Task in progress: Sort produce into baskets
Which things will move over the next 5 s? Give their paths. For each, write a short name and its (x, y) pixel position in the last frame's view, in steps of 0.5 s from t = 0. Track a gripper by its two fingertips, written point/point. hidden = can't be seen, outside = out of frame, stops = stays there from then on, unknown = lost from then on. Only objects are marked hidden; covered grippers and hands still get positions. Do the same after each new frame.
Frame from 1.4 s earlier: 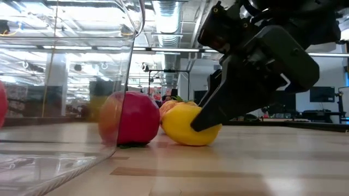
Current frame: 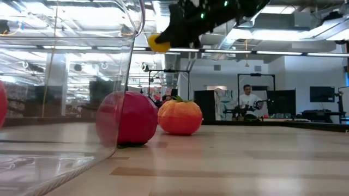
yellow lemon: (159, 43) (149, 58) (140, 73) hidden hidden hidden hidden hidden hidden hidden hidden
robot's left gripper: outside (92, 31)/(73, 18) (94, 38)/(71, 23) (95, 36)/(72, 20) (95, 36)/(72, 20) (110, 13)/outside (149, 33)/(149, 9) (174, 73)/(184, 61) (180, 95)/(187, 93) (175, 103)/(182, 105) (175, 110)/(182, 113)
robot's right gripper: (156, 40)/(163, 45) (140, 61)/(147, 67) (133, 74)/(141, 81) (133, 73)/(141, 80) (131, 69)/(141, 79) (154, 34)/(162, 44) (185, 29)/(192, 38) (216, 46)/(220, 56) (230, 67)/(230, 77) (235, 64)/(231, 76) (234, 62)/(230, 74)

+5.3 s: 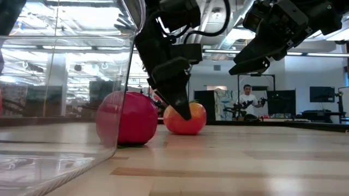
red tomato: hidden hidden hidden hidden (177, 117) (178, 117) (181, 117) (182, 117) stops
orange-red tomato: (1, 103) (1, 103) (1, 103) (1, 103) (1, 103) (1, 103) (1, 103) (3, 104) (9, 104) (15, 102) (15, 102)
robot's left gripper: (178, 117)/(184, 122) (180, 116)/(186, 120) (172, 78)/(174, 68) outside outside outside outside outside outside (127, 10)/outside (162, 44)/(159, 22)

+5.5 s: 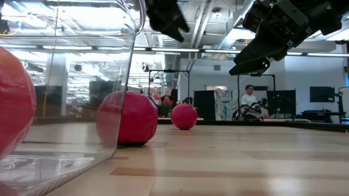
red tomato: (184, 117) (184, 117) (184, 117) (183, 117) (185, 113) (192, 87) (178, 36) (151, 7) hidden hidden hidden
robot's left gripper: (182, 40)/(186, 32) (189, 70)/(203, 63) (180, 104)/(196, 100) (178, 119)/(193, 118) (179, 120)/(190, 118) (192, 93)/(201, 89) (180, 42)/(185, 30) (138, 8)/outside outside outside outside
robot's right gripper: (234, 62)/(230, 74) (234, 62)/(230, 74) (234, 62)/(230, 74) (234, 62)/(230, 74) (242, 38)/(236, 50) (258, 54)/(252, 64) (271, 61)/(264, 70) (279, 57)/(271, 66) (275, 51)/(267, 60) stops

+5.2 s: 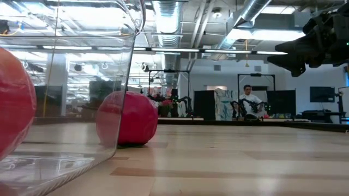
red tomato: (127, 119) (127, 119) (127, 119) (127, 119) (127, 119) (127, 119) (128, 119) (128, 119) (128, 104) hidden hidden
orange-red tomato: (15, 102) (23, 103) (31, 104) (36, 105) stops
robot's left gripper: outside outside (111, 36)/outside (116, 63)/(156, 36) (109, 92)/(152, 64) (108, 110)/(153, 79) (104, 137)/(153, 107) (109, 136)/(150, 110) (114, 123)/(147, 97) (117, 71)/(139, 39) outside

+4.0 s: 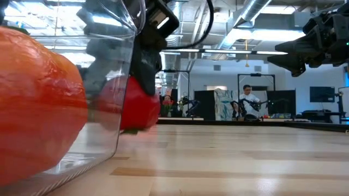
red tomato: (128, 104) hidden hidden hidden hidden hidden (8, 27) stops
orange-red tomato: (36, 105) (36, 105) (36, 105) (36, 105) (39, 105) (41, 106) stops
robot's left gripper: (114, 123)/(147, 97) (117, 71)/(139, 39) outside outside outside outside (24, 5)/outside (110, 11)/outside (103, 10)/outside (87, 26)/(86, 25) (84, 28)/(84, 28)

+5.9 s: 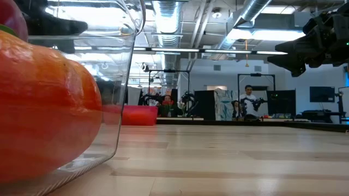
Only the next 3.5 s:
robot's left gripper: (87, 26)/(87, 26) (88, 38)/(88, 38) (90, 44)/(90, 44) (92, 46)/(92, 46) (92, 47)/(92, 47) (90, 49)/(90, 49) stops

